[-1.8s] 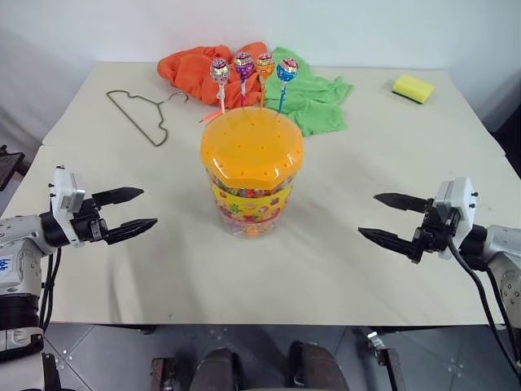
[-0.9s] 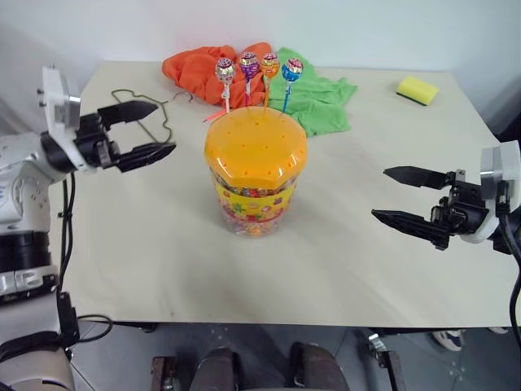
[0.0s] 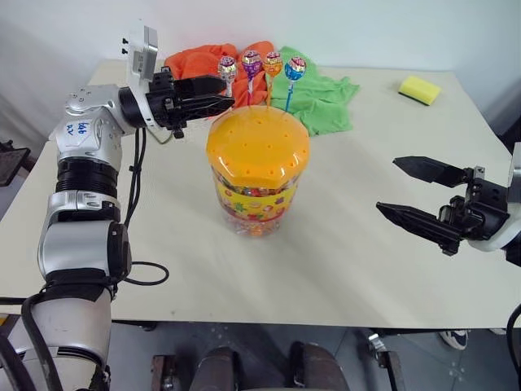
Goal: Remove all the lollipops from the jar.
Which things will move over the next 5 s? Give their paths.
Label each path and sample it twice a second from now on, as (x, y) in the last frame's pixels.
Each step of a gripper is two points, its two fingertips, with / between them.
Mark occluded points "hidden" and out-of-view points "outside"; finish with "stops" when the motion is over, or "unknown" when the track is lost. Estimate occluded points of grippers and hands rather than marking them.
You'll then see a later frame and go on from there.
white lollipop: (228, 78) (213, 31) (170, 17) (139, 89) (108, 162) (90, 205) hidden hidden hidden (90, 205) (90, 205)
purple lollipop: (252, 72) (252, 71) (248, 71) (251, 70) (255, 70) (256, 69) (255, 69) (253, 68) (234, 22) (151, 123) (105, 207)
left gripper: (227, 83)/(235, 100) (213, 37)/(220, 46) (168, 25)/(178, 32) (130, 66)/(154, 80) (93, 106)/(131, 129) (129, 106)/(165, 135) (233, 69)/(250, 96) (256, 69)/(268, 86) (238, 14)/(248, 20) (154, 123)/(159, 128) (107, 208)/(110, 213)
right gripper: (392, 160)/(376, 204) (392, 154)/(375, 198) (389, 152)/(375, 198) (383, 152)/(372, 198) (377, 153)/(370, 198) (381, 150)/(374, 194) (398, 149)/(385, 193) (408, 156)/(389, 202) (414, 147)/(395, 194) (407, 139)/(393, 186) (392, 140)/(382, 185)

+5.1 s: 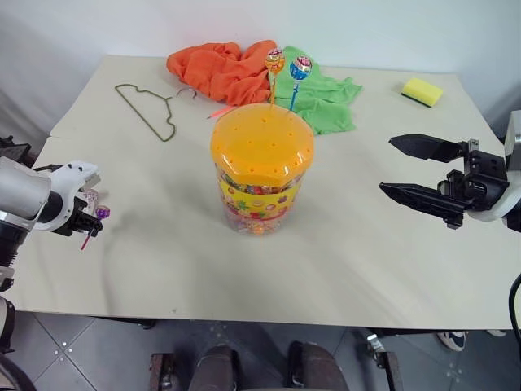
white lollipop: (90, 205) (88, 205) (80, 210) (74, 213) (61, 220) (58, 221) (56, 222) (64, 218) (72, 213) stops
purple lollipop: (98, 222) (120, 229) (115, 228) (110, 231) (102, 237) (98, 239) (95, 239) (101, 235) (107, 231) stops
blue lollipop: (299, 77) (297, 77) (286, 77) (280, 75) (268, 69) (272, 40) (283, 10) (348, 105) (412, 200) (416, 203) (417, 203)
orange lollipop: (274, 69) (273, 69) (262, 69) (255, 69) (241, 69) (240, 70) (239, 71) (247, 70) (255, 68) stops
left gripper: (99, 223)/(103, 228) (76, 195)/(114, 223) (133, 111)/(154, 134) (154, 118)/(156, 158) (150, 123)/(152, 168) (142, 125)/(147, 169) (134, 128)/(140, 170) (133, 127)/(137, 169) (131, 126)/(134, 168) (134, 122)/(137, 163) (136, 121)/(139, 162)
right gripper: (388, 141)/(379, 185) (386, 147)/(378, 191) (383, 112)/(368, 152) (317, 87)/(306, 121) (278, 80)/(269, 103) (275, 53)/(269, 67) (283, 9)/(279, 15) (346, 108)/(342, 112) (409, 206)/(405, 209) (374, 148)/(360, 165) (314, 90)/(300, 119)

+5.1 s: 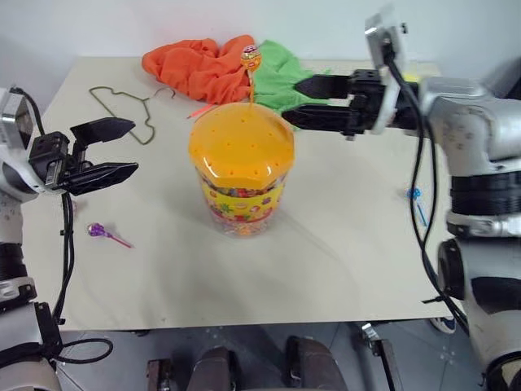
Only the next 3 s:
white lollipop: (69, 216) (58, 222) (58, 222) (57, 223) (55, 224) (68, 217) hidden
purple lollipop: (104, 233) (95, 239) (95, 239) (95, 240) (94, 241) (104, 233) (112, 231)
orange lollipop: (251, 68) (243, 70) (238, 44) (340, 34) (377, 189) (343, 174) (347, 176)
left gripper: (136, 124)/(139, 165) (122, 133)/(129, 176) (127, 125)/(135, 169) (137, 128)/(141, 169) (129, 147)/(133, 186) (113, 160)/(128, 185) (132, 185)/(148, 210)
right gripper: (293, 86)/(281, 115) (228, 74)/(217, 100) (221, 46)/(217, 52) (334, 31)/(330, 32) (370, 189)/(366, 192) (385, 176)/(357, 186) (346, 222)/(342, 257)

